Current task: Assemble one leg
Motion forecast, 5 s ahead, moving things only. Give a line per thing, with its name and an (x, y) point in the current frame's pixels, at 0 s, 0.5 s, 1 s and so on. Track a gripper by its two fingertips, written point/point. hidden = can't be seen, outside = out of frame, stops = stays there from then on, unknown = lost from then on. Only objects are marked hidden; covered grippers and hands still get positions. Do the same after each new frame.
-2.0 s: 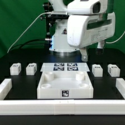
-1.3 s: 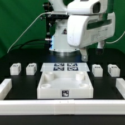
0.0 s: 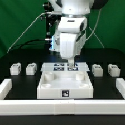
white square tabletop: (65, 84) (65, 84) (65, 84) (65, 84) (65, 84) (64, 84) (64, 84) (72, 87) (78, 89) (85, 90) (96, 91)
gripper: (72, 67)/(76, 60) (71, 67)/(75, 61) (71, 70)/(70, 63) (69, 78)/(69, 70) (69, 78)/(69, 70) (69, 75)/(69, 73) (69, 74)/(69, 74) (72, 76)/(72, 75) (82, 79)/(82, 78) (84, 79)/(83, 78) (96, 80)/(96, 79)

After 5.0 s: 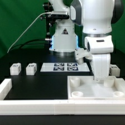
gripper: (96, 80)/(96, 79) (97, 81)/(96, 78) (98, 80)/(96, 73) (98, 74)/(99, 68) (97, 74)/(100, 68) (93, 72)/(108, 68) (105, 69)/(123, 66) (108, 69)/outside (112, 69)/outside (108, 67)/(124, 65) (110, 71)/outside

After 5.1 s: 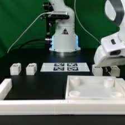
white table leg with tags: (114, 71) (114, 71) (114, 71) (114, 71) (114, 71) (114, 70) (114, 70) (114, 66) (114, 58) (113, 56) (112, 55)
gripper: (110, 71)/outside (109, 71)/(124, 70) (108, 72)/(124, 70) (107, 72)/(123, 70) (106, 72)/(122, 71) (106, 72)/(121, 71) (110, 72)/(117, 71) (110, 67)/(118, 67) (111, 60)/(118, 60) (110, 61)/(118, 60) (107, 54)/(115, 53)

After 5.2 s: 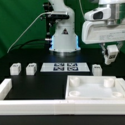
white table leg with tags: (112, 54) (114, 56) (116, 59) (115, 60) (116, 61) (117, 62) (116, 64) (113, 67) (115, 71) (116, 74) (118, 77)
gripper: (107, 54)/(115, 53) (105, 58)/(113, 57) (111, 59)/(120, 58) (111, 61)/(120, 59) (108, 61)/(117, 60) (112, 62)/(121, 61) (107, 65)/(117, 64) (107, 65)/(118, 64) (106, 70)/(116, 69) (110, 72)/(120, 71) (112, 75)/(122, 74)

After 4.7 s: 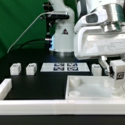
white table leg with tags: (117, 75) (119, 78) (119, 79) (118, 80) (118, 81) stops
gripper: (111, 73)/(121, 72) (113, 75)/(123, 74) (113, 77)/(123, 76) (113, 80)/(123, 79) (113, 81)/(122, 80) (106, 81)/outside (104, 80)/outside (108, 76)/outside (111, 77)/outside (109, 78)/outside (107, 79)/outside

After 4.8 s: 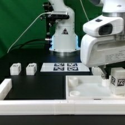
gripper: (107, 78)/outside (111, 78)/(124, 75) (113, 77)/(123, 76) (113, 76)/(124, 77) (117, 75)/outside (115, 73)/outside (113, 75)/outside (109, 80)/outside (110, 82)/outside (114, 80)/(123, 77) (114, 80)/(123, 78)

